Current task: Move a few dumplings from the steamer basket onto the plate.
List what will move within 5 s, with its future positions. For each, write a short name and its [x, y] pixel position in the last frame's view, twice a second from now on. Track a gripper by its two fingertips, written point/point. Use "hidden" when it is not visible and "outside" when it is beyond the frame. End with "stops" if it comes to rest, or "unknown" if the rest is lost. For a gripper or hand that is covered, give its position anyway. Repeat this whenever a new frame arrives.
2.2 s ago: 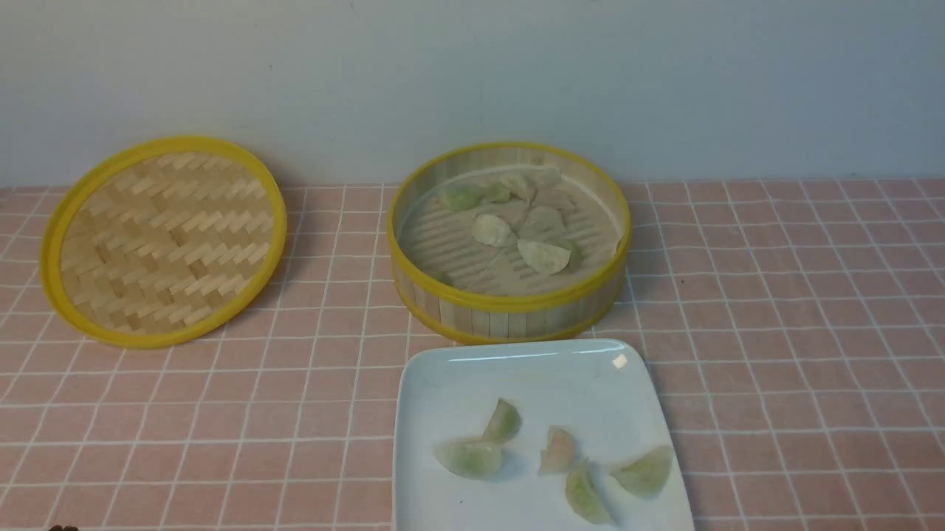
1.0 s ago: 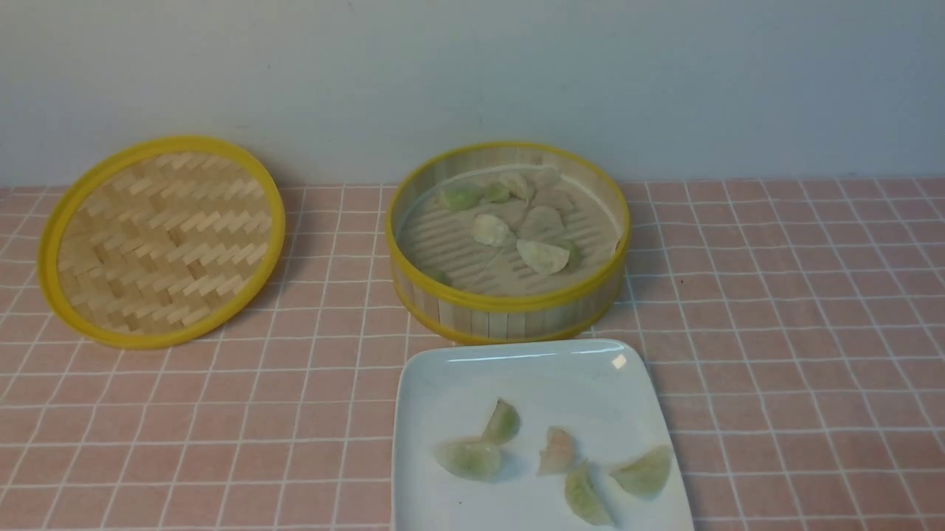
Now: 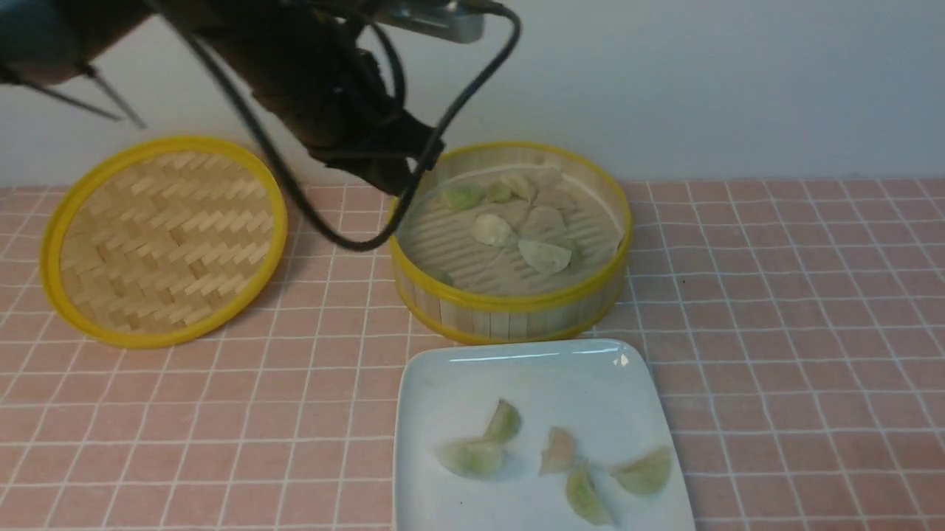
pale white dumpling: [493, 230] [493, 230] hidden hidden hidden hidden [442, 344] [453, 393] [456, 410] stops
robot's left gripper: [396, 183]/[396, 183] [484, 173]/[484, 173] [475, 223]/[496, 240] [479, 215]/[510, 244] [479, 223]/[502, 246] [464, 138]/[497, 159] [433, 329]/[468, 351] [438, 313]/[483, 339] [452, 134]/[504, 151] [437, 166]/[477, 188] [449, 171]/[484, 198]

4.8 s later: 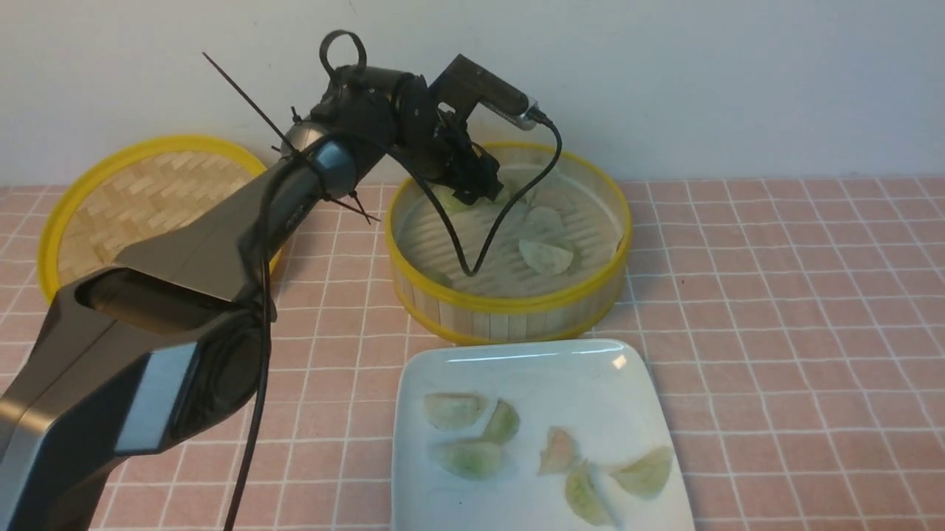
green dumpling: [461, 196] hidden hidden hidden hidden hidden [464, 150] [462, 145] hidden hidden [576, 528]
robot's left gripper: [447, 157]/[484, 182] [453, 174]/[487, 201] [451, 190]/[466, 201] [456, 166]/[471, 177] [453, 175]/[478, 194] [457, 191]/[475, 204] [450, 110]/[471, 124] [454, 151]/[484, 161] [496, 460]/[522, 485] [522, 451]/[566, 487] [438, 238]/[438, 238]

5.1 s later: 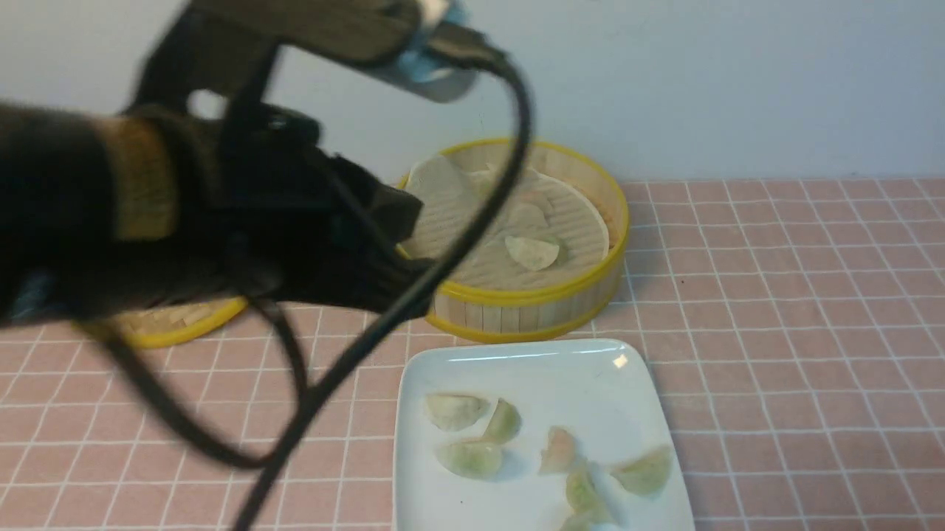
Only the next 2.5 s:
robot's left gripper: [407, 221]/[407, 221] [26, 274]/[26, 274] [34, 437]/[34, 437] outside stops

